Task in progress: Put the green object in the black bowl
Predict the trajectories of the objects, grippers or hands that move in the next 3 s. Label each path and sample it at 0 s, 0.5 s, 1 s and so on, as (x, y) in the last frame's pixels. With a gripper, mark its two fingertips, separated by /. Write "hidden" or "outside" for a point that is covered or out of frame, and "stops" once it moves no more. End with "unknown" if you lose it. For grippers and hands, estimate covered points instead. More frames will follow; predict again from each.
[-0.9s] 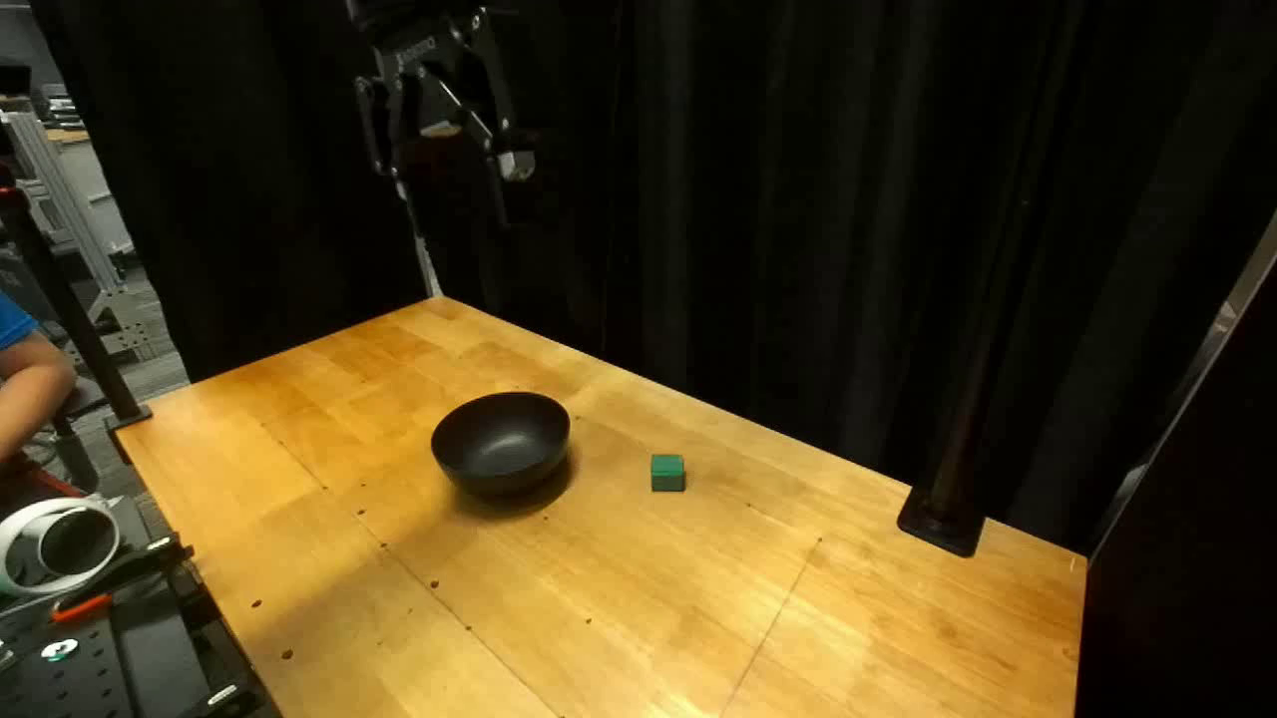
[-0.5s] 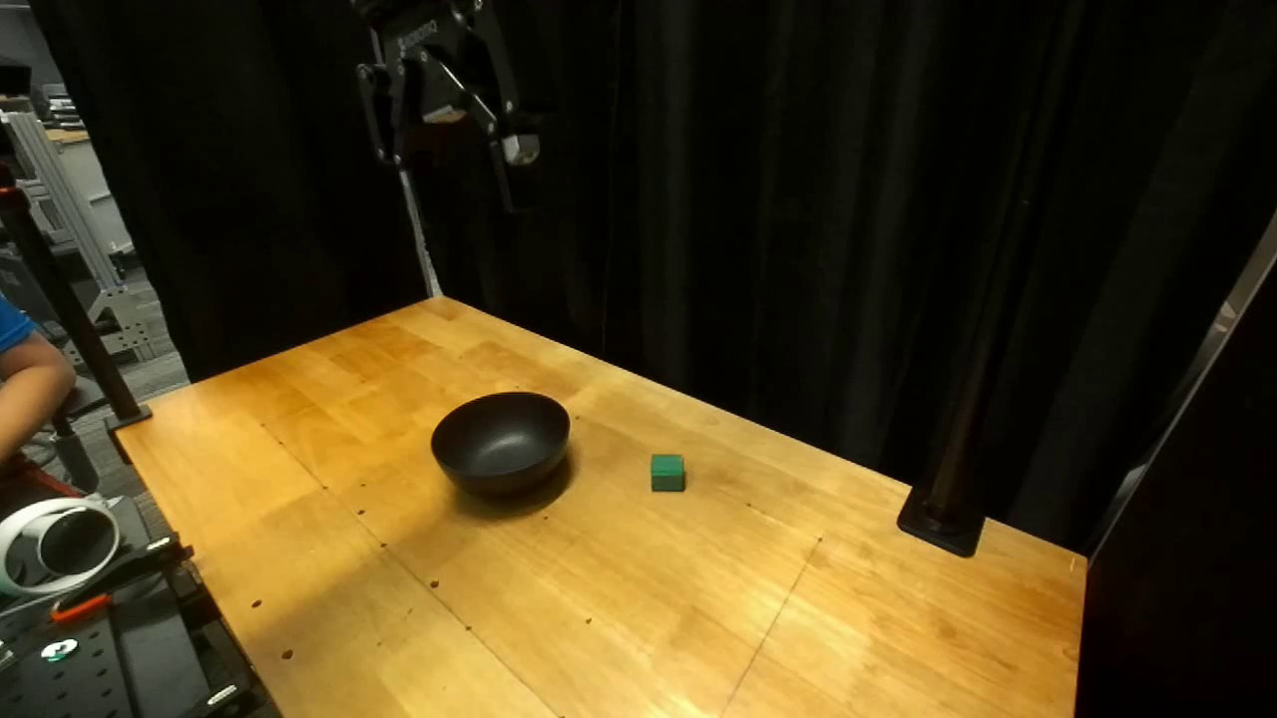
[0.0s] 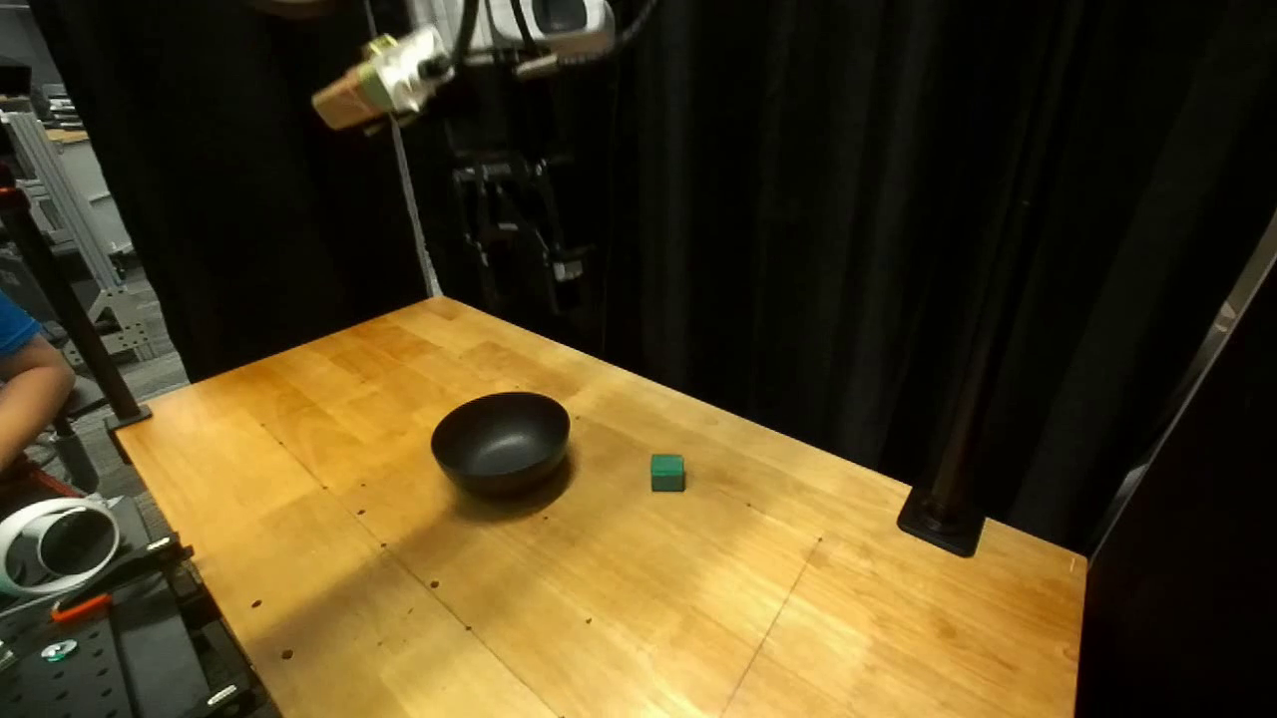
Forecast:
green block: (668, 473) (668, 473) (668, 473) (668, 473) (668, 473) (671, 453) (593, 397)
gripper: (571, 313)/(514, 300) (615, 406)/(579, 377) (655, 453)/(631, 416) (667, 493)/(649, 450) (673, 499)/(664, 471) (684, 477)/(677, 457) (600, 420)/(593, 400)

